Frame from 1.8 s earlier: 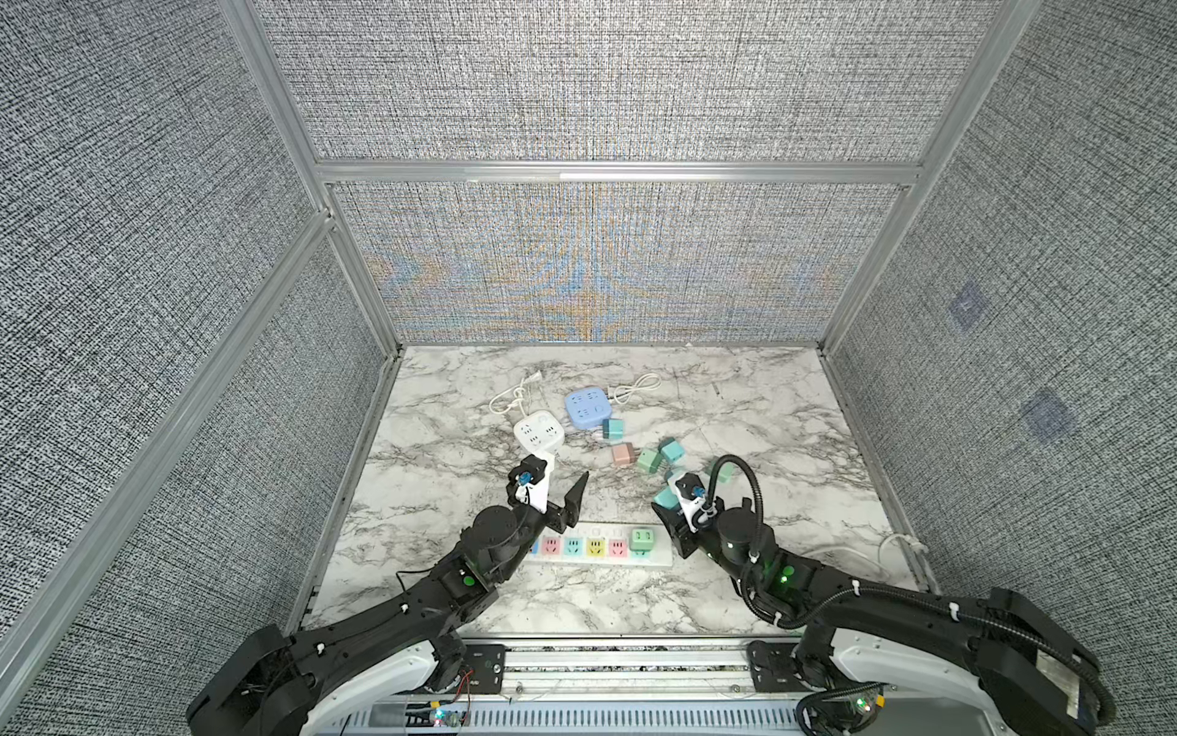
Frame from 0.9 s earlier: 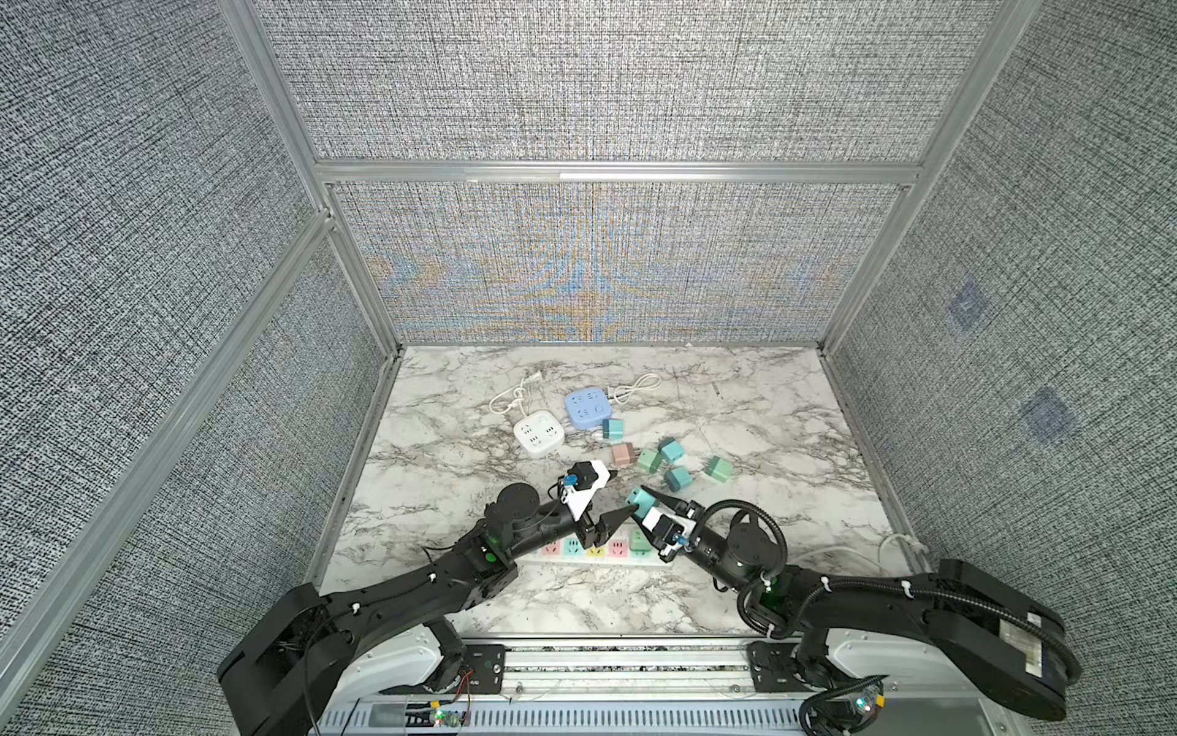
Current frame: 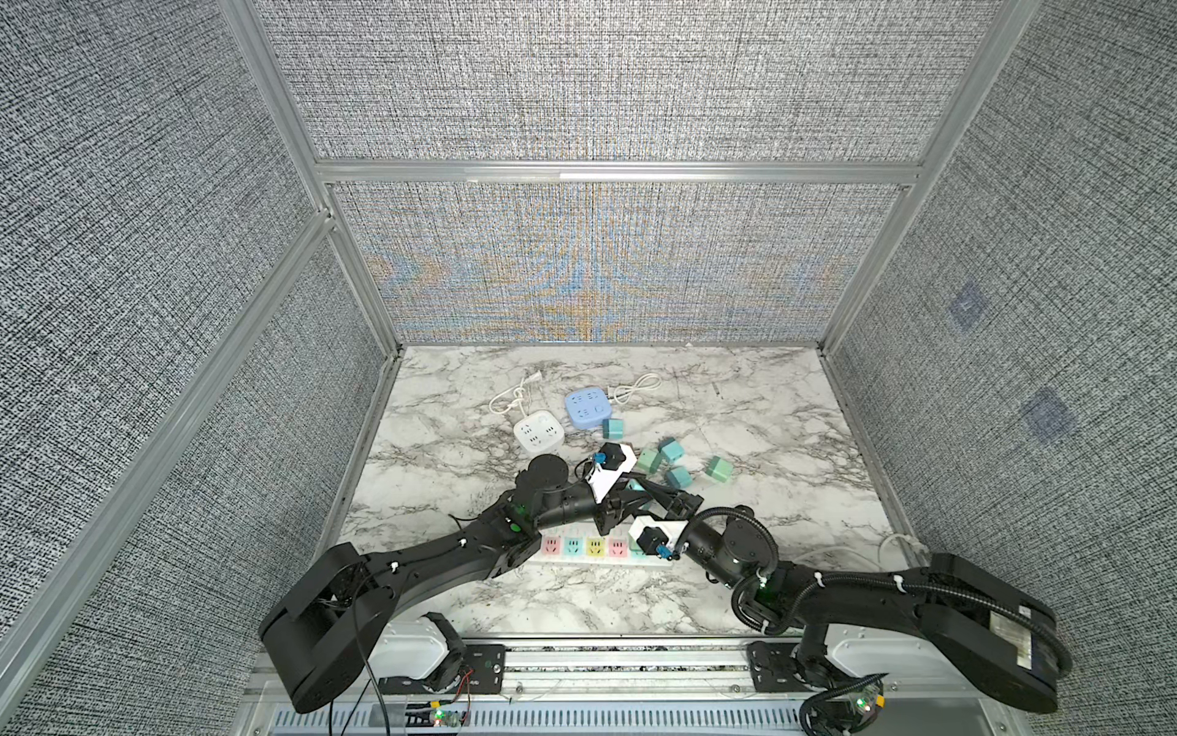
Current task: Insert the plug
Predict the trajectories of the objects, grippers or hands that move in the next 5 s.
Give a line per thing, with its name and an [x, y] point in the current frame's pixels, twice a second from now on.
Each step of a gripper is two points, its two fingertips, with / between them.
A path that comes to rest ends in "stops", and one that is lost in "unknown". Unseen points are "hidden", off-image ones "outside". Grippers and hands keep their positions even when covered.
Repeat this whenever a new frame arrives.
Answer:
teal plug cube: [636, 491] [638, 489] [603, 489] [578, 482] hidden hidden hidden hidden hidden hidden hidden
left gripper: [642, 480]/[644, 500] [644, 480]/[647, 497] [606, 479]/[617, 494] [575, 472]/[589, 487] [581, 485]/[589, 504] [595, 513]/[594, 539] [605, 526]/[603, 550] [611, 531]/[609, 555] [614, 532]/[612, 556] stops
right gripper: [627, 502]/[638, 478] [627, 508]/[644, 477] [639, 508]/[680, 461] [687, 480]/[740, 455] [732, 461]/[793, 456] [756, 460]/[819, 461] stops

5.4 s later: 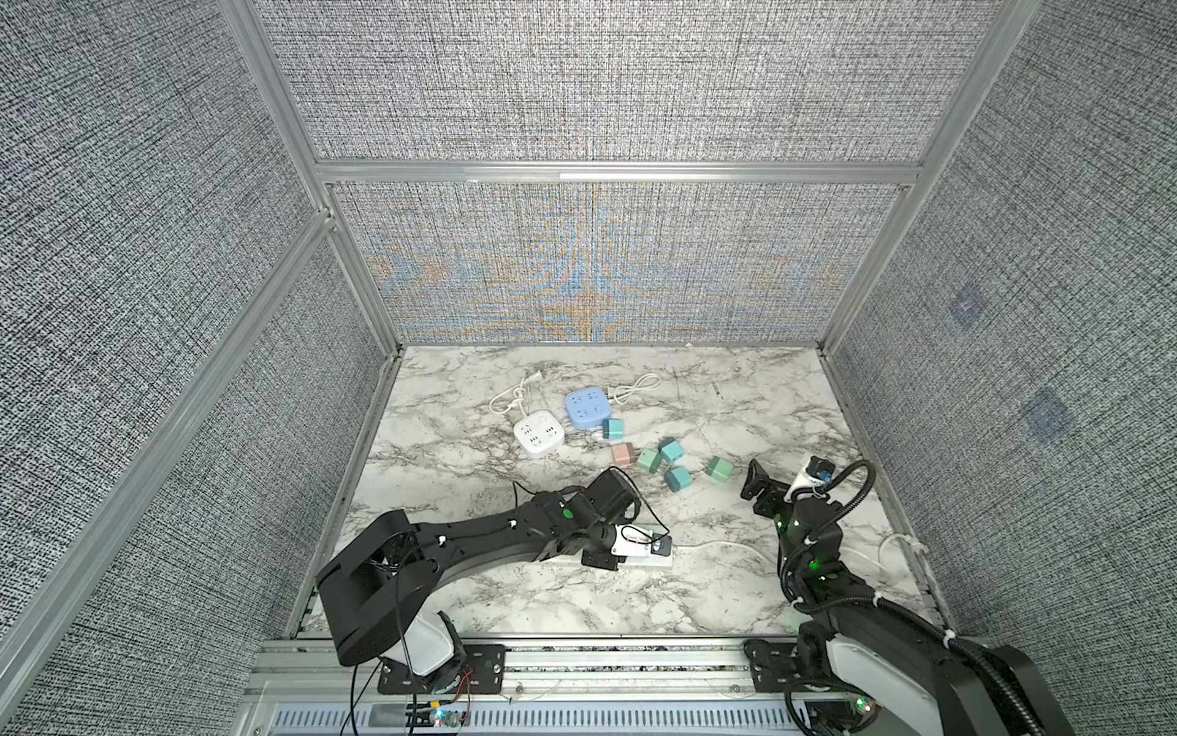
left gripper: [623, 530]/[620, 554] [618, 533]/[615, 557] [619, 532]/[615, 556] [620, 531]/[616, 555] [621, 530]/[618, 554] [623, 529]/[621, 554] [613, 486]/[618, 540] [510, 469]/[564, 483] [472, 491]/[527, 486] [491, 500]/[548, 493] [503, 511]/[548, 502]
right gripper: [752, 460]/[813, 464] [752, 460]/[812, 464] [751, 460]/[812, 464] [750, 460]/[811, 464] [750, 460]/[811, 464] [750, 460]/[811, 464] [750, 456]/[811, 461] [753, 453]/[812, 460] [742, 436]/[793, 449] [719, 451]/[761, 460] [708, 454]/[748, 462]

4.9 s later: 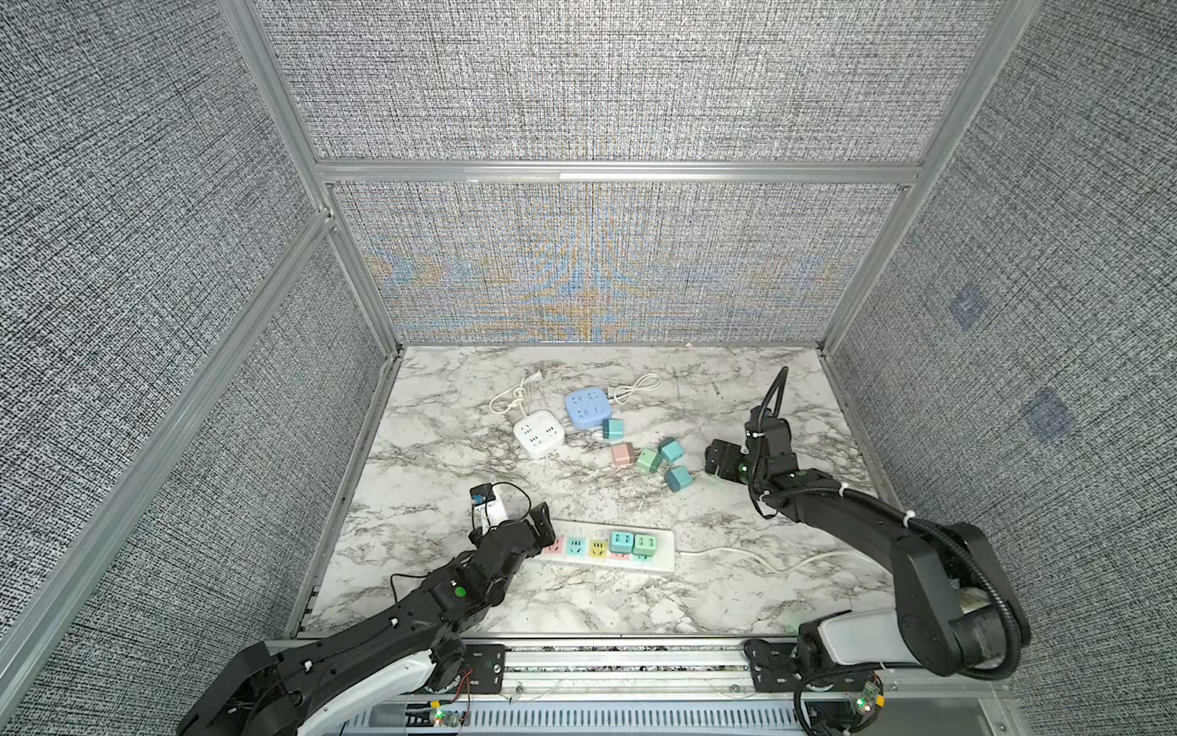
left gripper: [500, 512]/[546, 502] [524, 510]/[560, 502] [551, 510]/[580, 505] [555, 512]/[583, 507] [559, 514]/[586, 509] [564, 517]/[590, 513] [568, 519]/[594, 517] [566, 515]/[593, 511] [561, 513]/[590, 508] [554, 516]/[584, 510] [548, 516]/[579, 513]
right gripper: [708, 454]/[748, 462] [705, 454]/[744, 461] [706, 464]/[742, 470] [713, 475]/[745, 482] [719, 485]/[747, 493] [723, 494]/[749, 501] [726, 502]/[750, 510] stops

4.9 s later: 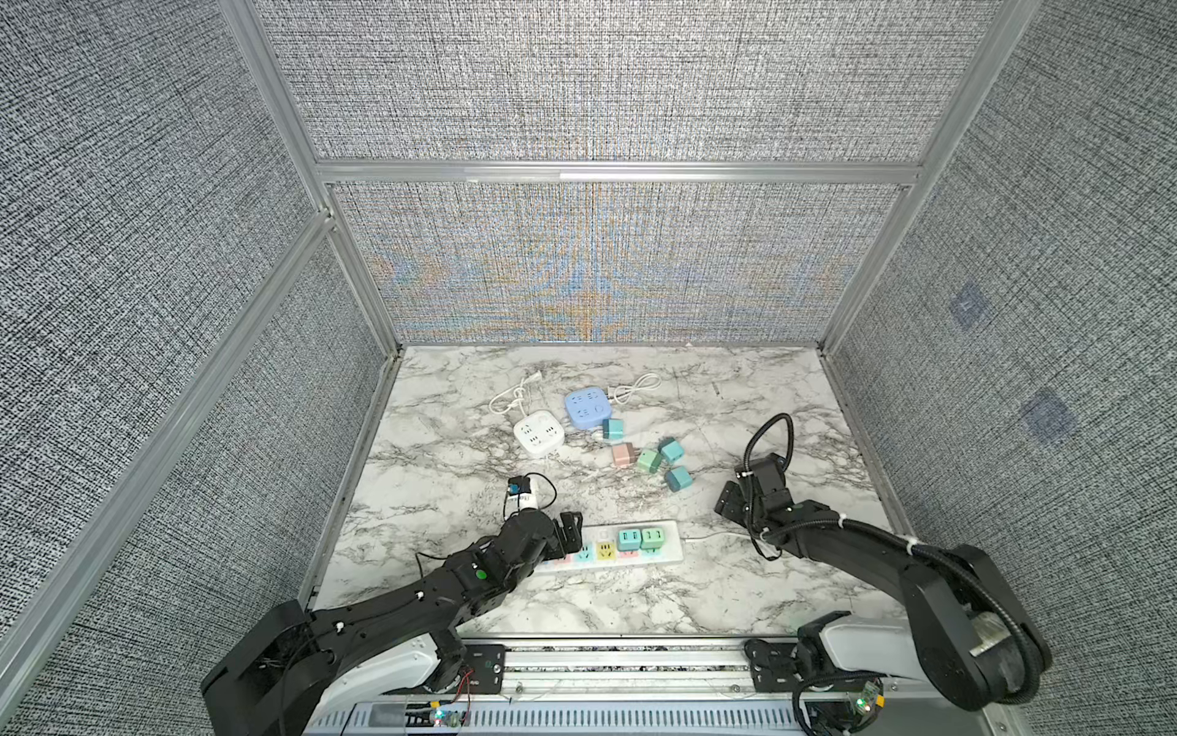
green plug cube: hidden hidden hidden hidden [687, 486] [667, 495] [654, 500] [641, 501] [630, 503] stops
left gripper: [550, 517]/[579, 513] [542, 513]/[577, 510] [536, 513]/[575, 510] [521, 494]/[573, 494] [527, 467]/[583, 477] [573, 473]/[616, 497] [598, 482]/[631, 513] [606, 485]/[635, 519] [613, 486]/[639, 522] [622, 490]/[643, 519] [625, 494]/[641, 517]
right gripper: [717, 504]/[741, 512] [717, 491]/[741, 499] [717, 494]/[741, 500] [703, 486]/[727, 489] [673, 485]/[698, 478] [654, 501]/[678, 486] [642, 509]/[663, 488] [632, 512]/[648, 488] [623, 516]/[635, 489] [620, 520]/[631, 495] [615, 527]/[635, 493]

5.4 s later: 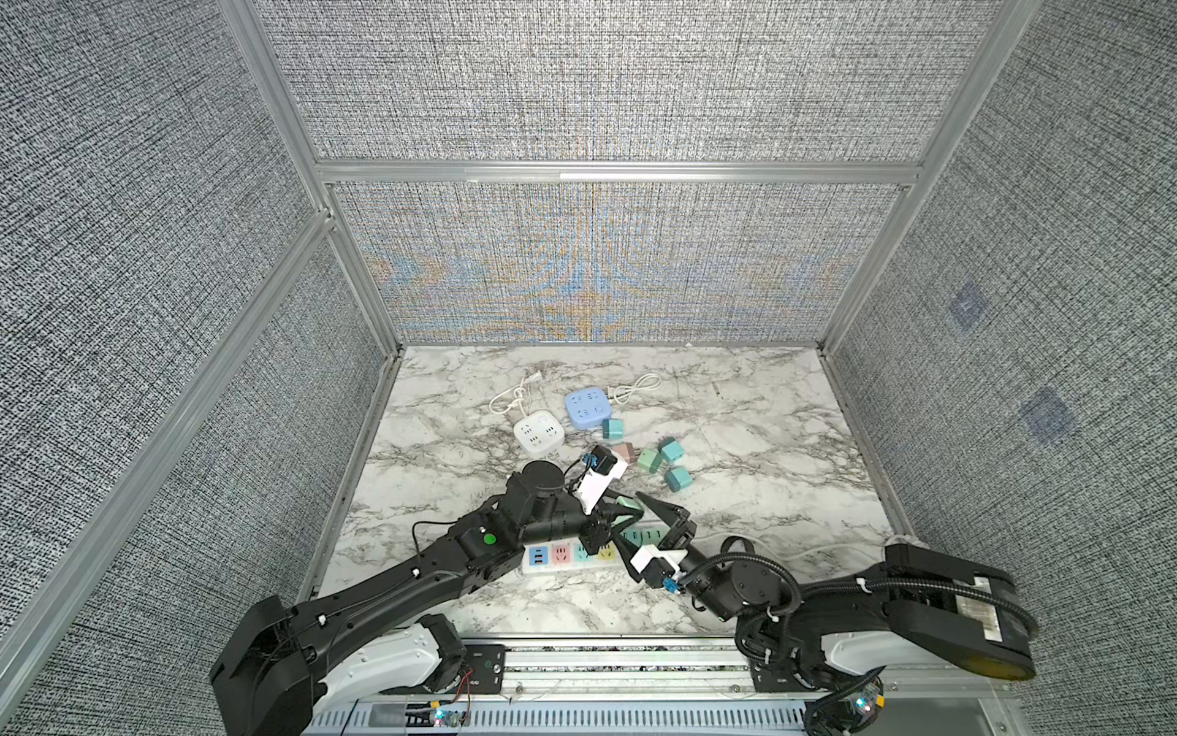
green plug cube: [627, 508] hidden hidden hidden hidden hidden hidden hidden hidden [607, 541] [607, 541]
left gripper: [627, 497]/[640, 515] [605, 484]/[614, 503] [590, 500]/[593, 523] [589, 523]/[588, 547] [594, 531]/[592, 555] [601, 531]/[599, 555] [604, 530]/[602, 554] [606, 530]/[605, 554] [607, 530]/[607, 554] [607, 519]/[609, 558] [542, 438]/[590, 473]
right gripper: [611, 532]/[638, 491] [642, 505]/[688, 468] [686, 478]/[743, 461] [716, 463]/[773, 462] stops

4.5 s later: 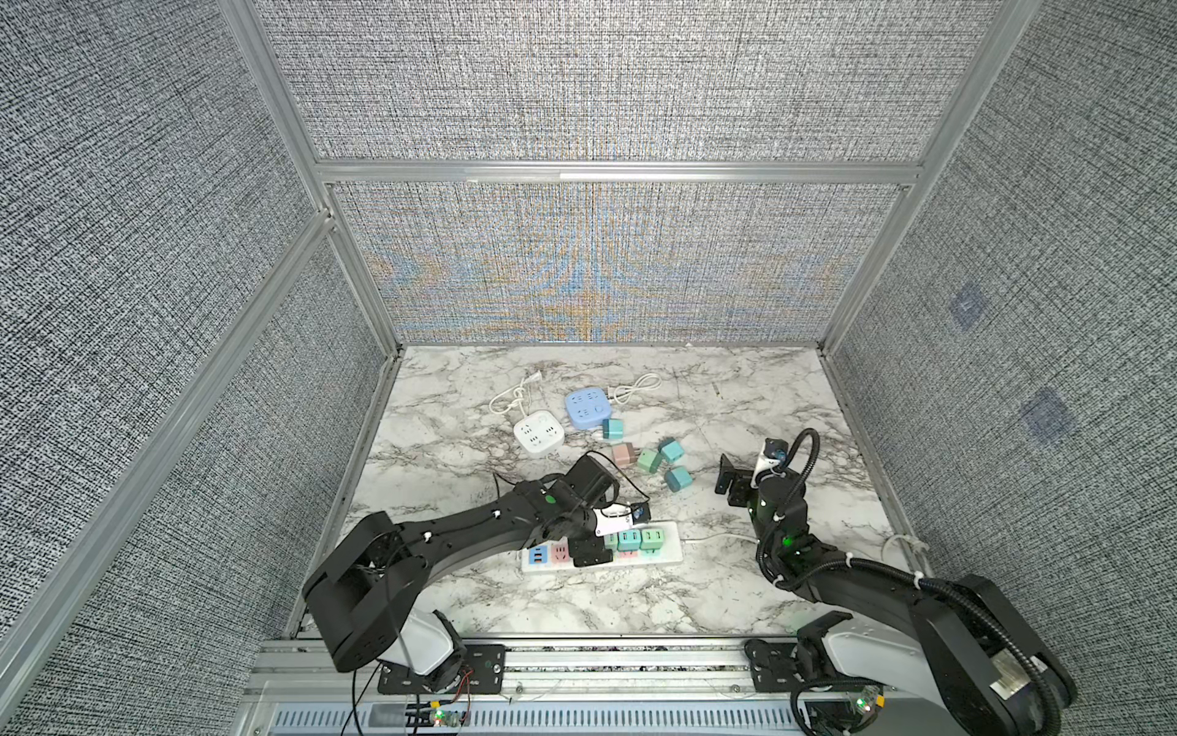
left gripper: [607, 519]/[609, 558] [542, 438]/[590, 473] [502, 442]/[559, 453] [502, 445]/[565, 446] [494, 451]/[560, 448] stops
right gripper: [723, 454]/[778, 458] [723, 456]/[778, 458] [730, 452]/[784, 456] [715, 449]/[764, 456] [689, 455]/[730, 462] [679, 456]/[718, 462] [669, 457]/[706, 462] [660, 460]/[697, 466] [669, 482]/[695, 486] [677, 495]/[701, 499] [682, 495]/[706, 499]

